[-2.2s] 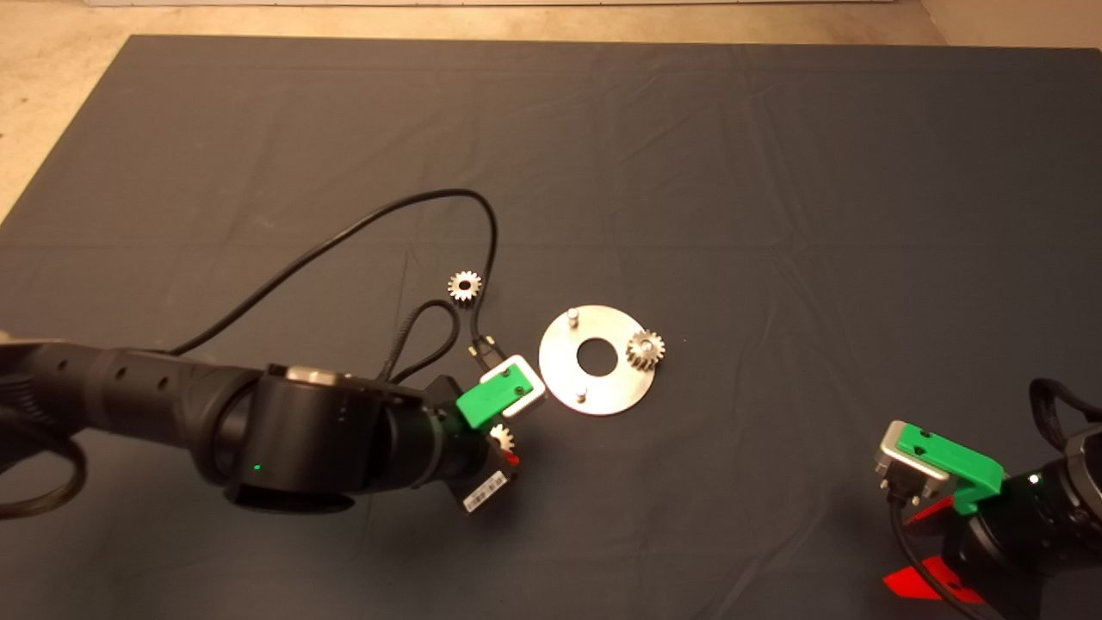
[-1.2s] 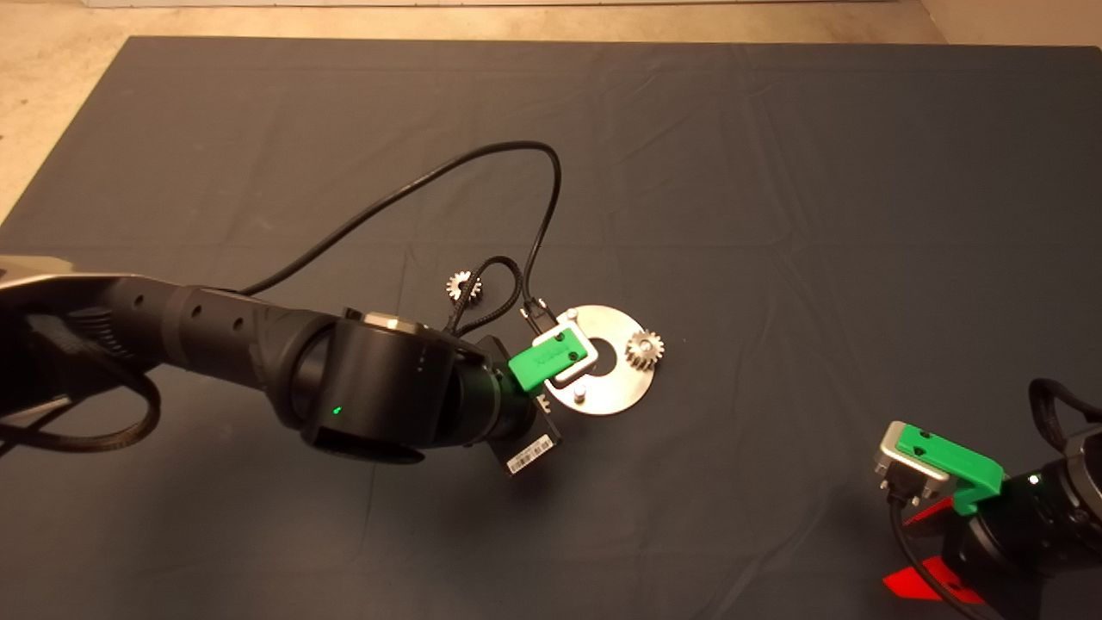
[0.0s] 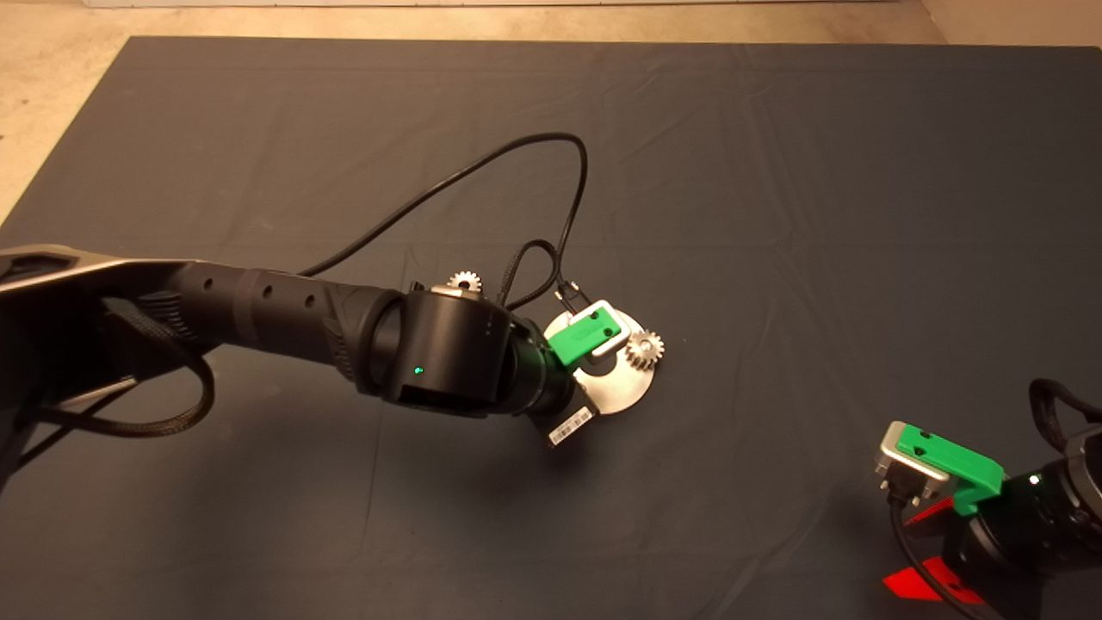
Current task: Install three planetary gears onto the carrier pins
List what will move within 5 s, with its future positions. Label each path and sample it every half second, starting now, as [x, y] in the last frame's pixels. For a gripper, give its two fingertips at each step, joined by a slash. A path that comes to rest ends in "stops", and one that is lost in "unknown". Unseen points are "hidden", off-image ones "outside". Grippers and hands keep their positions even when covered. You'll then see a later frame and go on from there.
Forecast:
robot's left gripper: [562, 381]/[574, 397] [577, 373]/[589, 388] [580, 372]/[592, 387] [582, 375]/[594, 390] [582, 375]/[594, 390] [582, 375]/[594, 390] [582, 375]/[594, 389] [582, 375]/[594, 389] [582, 374]/[595, 390] [581, 370]/[600, 393] [581, 367]/[603, 395]

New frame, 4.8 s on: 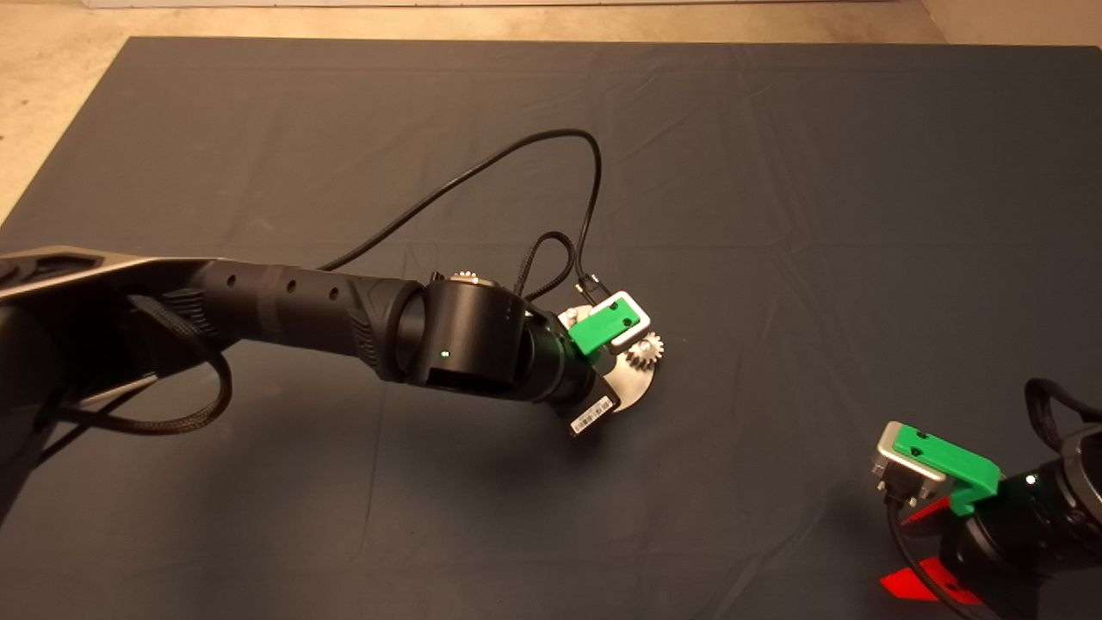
robot's left gripper: [583, 368]/[605, 396] [580, 373]/[604, 405] [515, 351]/[546, 391] [437, 329]/[475, 372] [430, 314]/[468, 354] [430, 286]/[466, 323] [433, 282]/[469, 316] [442, 276]/[477, 309] stops

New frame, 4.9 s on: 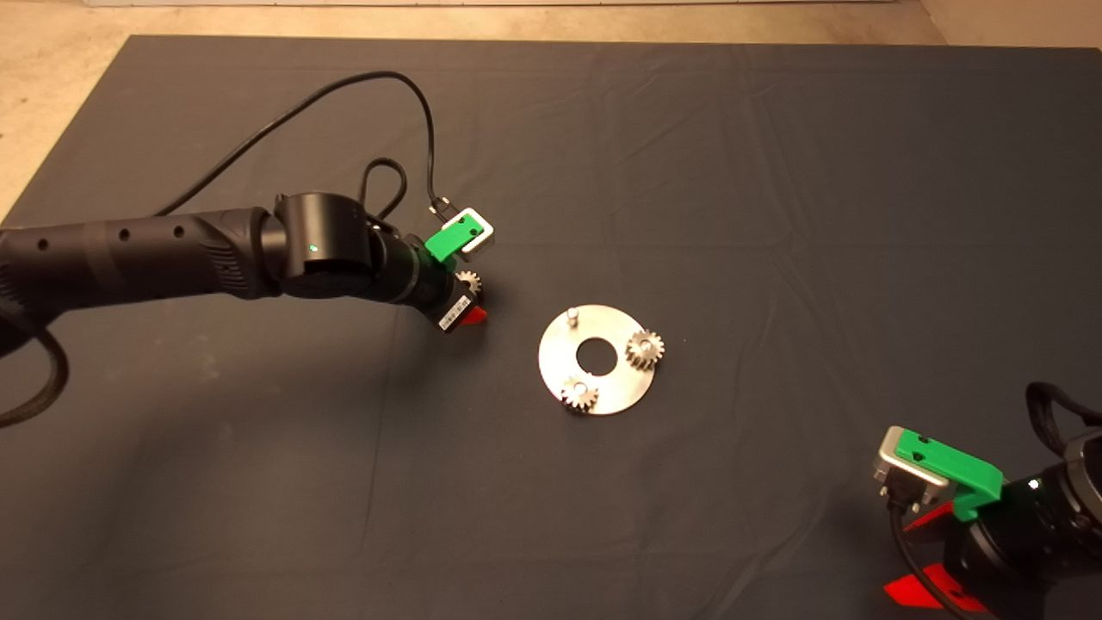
small silver gear: [463, 286] [463, 286] [463, 286] [463, 286] [463, 286] [463, 286] [463, 286] [463, 286] [463, 288] [465, 305] [466, 323]
robot's left gripper: [445, 279]/[478, 311] [452, 276]/[485, 307] [448, 270]/[480, 301] [452, 274]/[480, 300] [458, 275]/[481, 298] [459, 277]/[480, 296] [460, 278]/[477, 294] [461, 279]/[476, 293] [462, 280]/[475, 292] [461, 285]/[472, 295] [465, 317]/[475, 329]

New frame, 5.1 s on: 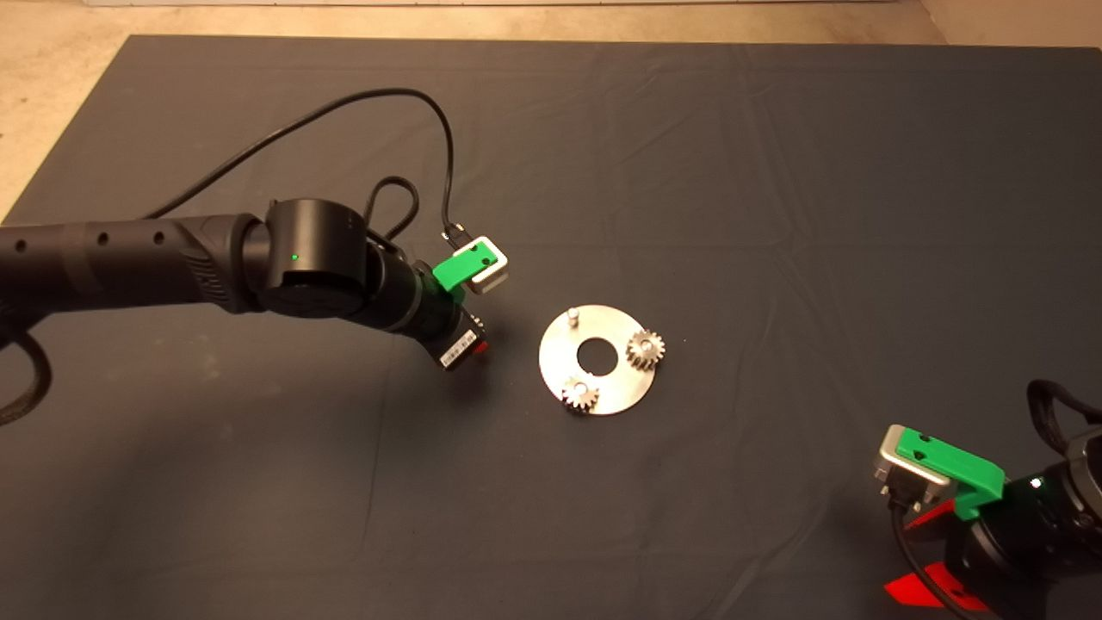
small silver gear: [467, 327] [504, 344] hidden hidden hidden hidden hidden hidden hidden hidden hidden
robot's left gripper: [465, 324]/[476, 336] [520, 331]/[531, 345] [534, 328]/[545, 343] [552, 322]/[563, 337] [572, 315]/[583, 329] [569, 305]/[579, 319] [572, 298]/[583, 312] [577, 288]/[587, 302] [581, 287]/[591, 301] [581, 283]/[592, 297] [582, 278]/[592, 291]
robot's right gripper: [895, 587]/[909, 541] [895, 585]/[909, 539] [898, 584]/[912, 538] [904, 589]/[918, 542] [905, 590]/[919, 543] [908, 595]/[921, 548] [908, 594]/[921, 546] [909, 589]/[922, 542] [925, 591]/[939, 544] [961, 587]/[980, 542] [973, 565]/[995, 522]

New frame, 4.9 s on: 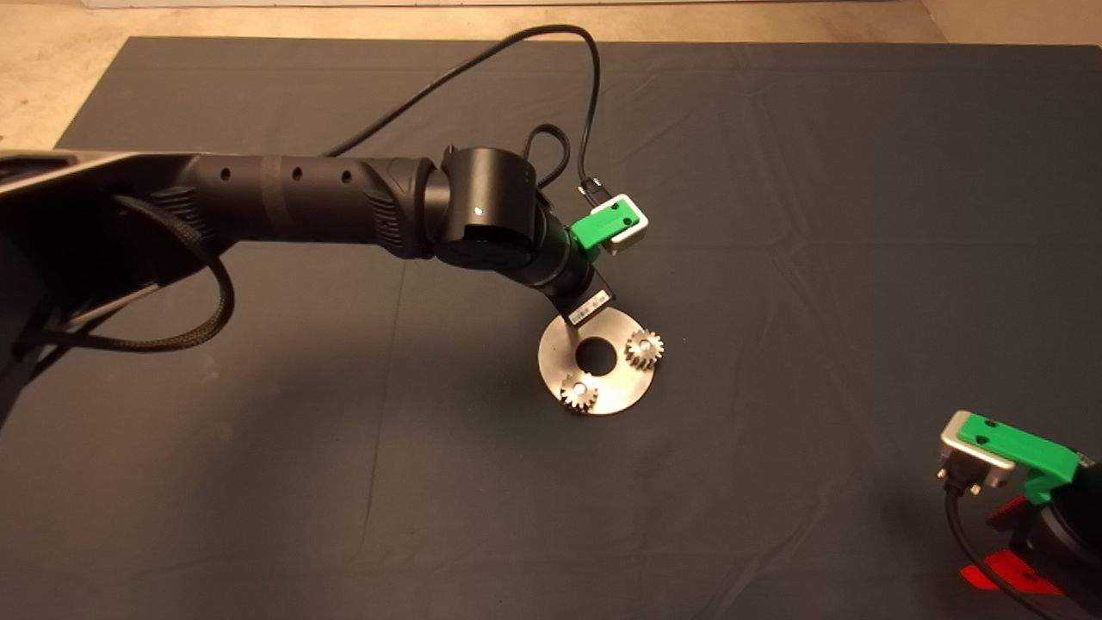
robot's left gripper: [582, 281]/[592, 294] [580, 276]/[591, 289] [580, 291]/[591, 304] [578, 290]/[588, 304] [576, 290]/[586, 304] stops
robot's right gripper: [973, 575]/[994, 531] [973, 563]/[995, 520] [973, 559]/[995, 516] [972, 549]/[996, 506] stops

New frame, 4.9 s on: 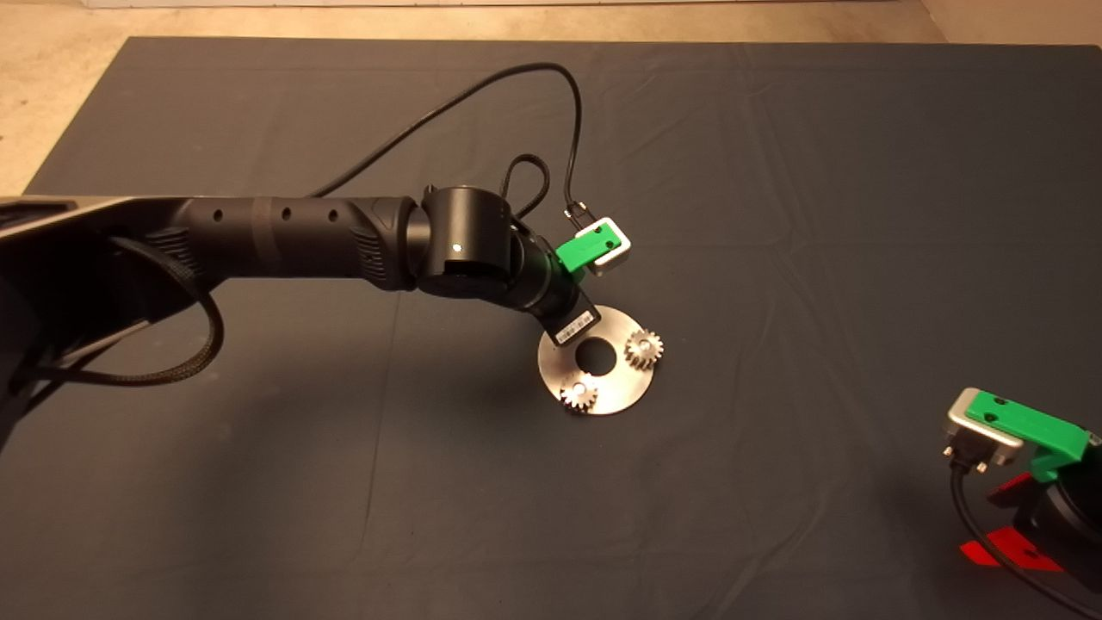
robot's left gripper: [573, 299]/[583, 312] [574, 299]/[584, 312] [573, 299]/[584, 312] [572, 297]/[585, 314] [570, 294]/[587, 315] [569, 293]/[589, 317] [559, 301]/[582, 333] [514, 316]/[543, 357] [473, 308]/[510, 353] [455, 350]/[501, 404] [426, 367]/[479, 420]
robot's right gripper: [973, 549]/[996, 507] [973, 550]/[996, 507] [973, 549]/[996, 507] [972, 550]/[996, 507] [972, 549]/[996, 507] [972, 549]/[996, 507] [961, 548]/[983, 505] [921, 542]/[940, 497] [857, 510]/[874, 464] [805, 461]/[824, 417] [724, 420]/[753, 383]

